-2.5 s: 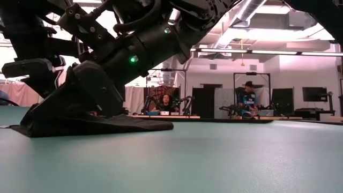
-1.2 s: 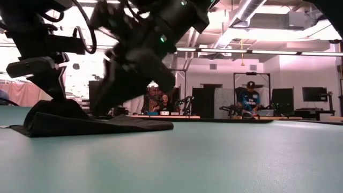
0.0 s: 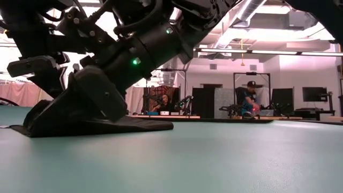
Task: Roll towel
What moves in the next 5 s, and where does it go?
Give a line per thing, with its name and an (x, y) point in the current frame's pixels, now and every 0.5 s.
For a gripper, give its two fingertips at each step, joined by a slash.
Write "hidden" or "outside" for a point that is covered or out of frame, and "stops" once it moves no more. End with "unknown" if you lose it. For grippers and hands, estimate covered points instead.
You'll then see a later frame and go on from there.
black towel: (87, 123) (85, 120) (82, 117) (79, 112) (76, 107) (77, 96) (78, 83) (74, 83) (70, 82) (85, 91) (130, 93)
robot's left gripper: (66, 103)/(66, 103) (66, 103)/(66, 103) (72, 75)/(72, 75) (50, 71)/(50, 71) (21, 110)/(21, 110) (18, 95)/(18, 95) (5, 84)/(5, 83) outside outside outside outside
robot's right gripper: (34, 123)/(43, 114) (43, 124)/(47, 120) (50, 121)/(50, 121) (42, 116)/(43, 115) (48, 87)/(48, 87) (70, 55)/(70, 54) (91, 24)/(91, 24) (92, 28)/(92, 27) (99, 36)/(99, 36) (111, 45)/(111, 44) (145, 46)/(145, 46)

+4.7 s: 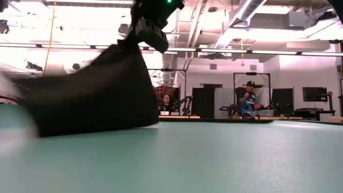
black towel: (96, 97) (153, 90) (172, 103) (171, 125) (171, 125) (171, 125) (171, 125) (171, 125) (168, 123) (161, 120) (154, 96)
robot's left gripper: outside outside (33, 46)/(32, 44) (61, 53)/(61, 53) (112, 89)/(111, 90) (126, 98)/(124, 98) (118, 111)/(109, 115) (124, 130)/(114, 141) (118, 136)/(115, 141) (114, 117)/(114, 117) (121, 64)/(121, 64)
robot's right gripper: (124, 46)/(124, 45) (158, 43)/(158, 43) (137, 74)/(137, 74) (132, 89)/(132, 80) (211, 98)/(203, 90) (234, 129)/(226, 121) (236, 139)/(228, 130) (234, 139)/(225, 131) (231, 138)/(227, 133) (215, 114)/(215, 114) (202, 69)/(202, 69)

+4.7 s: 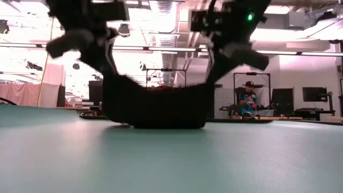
black towel: (155, 106) (156, 92) (165, 88) (159, 97) (156, 105) (153, 113) (153, 119) (155, 122) (155, 121) (155, 121) (158, 124)
robot's left gripper: (119, 84)/(119, 84) (125, 66)/(125, 66) (136, 56)/(136, 56) (116, 78)/(116, 78) (91, 104)/(91, 104) (96, 117)/(96, 117) (105, 118)/(105, 118) (110, 117)/(109, 117) (103, 102)/(99, 106) (129, 99)/(129, 99) (116, 121)/(116, 121)
robot's right gripper: (207, 89)/(207, 89) (199, 62)/(199, 62) (201, 48)/(201, 48) (210, 66)/(210, 66) (210, 100)/(210, 100) (205, 98)/(205, 98) (206, 109)/(206, 108) (213, 129)/(213, 129) stops

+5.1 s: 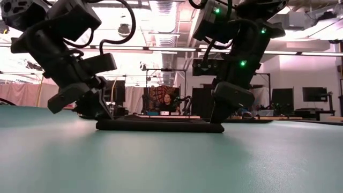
robot's left gripper: (114, 124)/(114, 124) (113, 125)/(113, 125) (110, 127)/(110, 127) (110, 127)/(110, 127) (117, 125)/(117, 125) (109, 130)/(109, 130) (105, 133)/(105, 133) (103, 135)/(103, 135) (103, 112)/(103, 112) (103, 112)/(95, 118) (103, 127)/(88, 140)
robot's right gripper: (211, 130)/(211, 129) (199, 116)/(198, 112) (209, 106)/(203, 102) (227, 8)/(221, 13) (222, 65)/(219, 65) (212, 114)/(206, 109) (214, 146)/(201, 132) (212, 159)/(207, 152) (209, 154)/(209, 153) stops

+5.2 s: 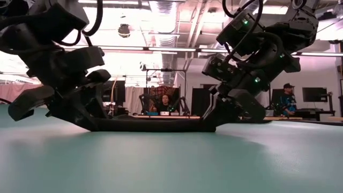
black towel: (153, 124) (158, 123) (162, 122) (165, 117) (169, 117) (172, 115) (172, 114) (171, 118) (170, 120) (170, 120) (173, 121)
robot's left gripper: (96, 134)/(86, 142) (98, 129)/(98, 130) (108, 127)/(108, 127) (120, 109)/(120, 109) (124, 118)/(124, 118) (122, 108)/(122, 108) (127, 107)/(127, 107) (125, 115)/(125, 115) (123, 126)/(123, 126) (125, 92)/(124, 92) (137, 118)/(137, 118)
robot's right gripper: (208, 154)/(207, 153) (211, 122)/(211, 122) (208, 127)/(208, 127) (208, 120)/(209, 120) (207, 120)/(208, 120) (214, 118)/(215, 118) (215, 114)/(215, 114) (216, 134)/(217, 134) stops

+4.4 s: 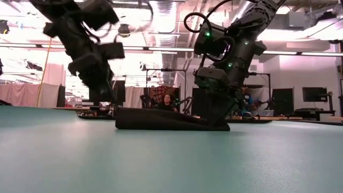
black towel: (170, 120) (172, 121) (175, 122) (180, 117) (176, 121) (171, 123) (167, 122) stops
robot's left gripper: (116, 105)/(115, 105) (138, 107)/(138, 107) (133, 134)/(132, 134) (129, 138)/(129, 138) (128, 138)/(128, 138) (128, 111)/(128, 111) (136, 101)/(136, 101) (130, 125)/(130, 125) (125, 135)/(125, 135) stops
robot's right gripper: (216, 136)/(217, 136) (215, 136)/(216, 136) (212, 127)/(213, 127) (216, 98)/(217, 99) (202, 116)/(202, 115) (209, 141)/(209, 139) (200, 136)/(200, 135) (198, 130)/(199, 129) (203, 57)/(201, 57) (205, 77)/(204, 75) (200, 125)/(192, 115)

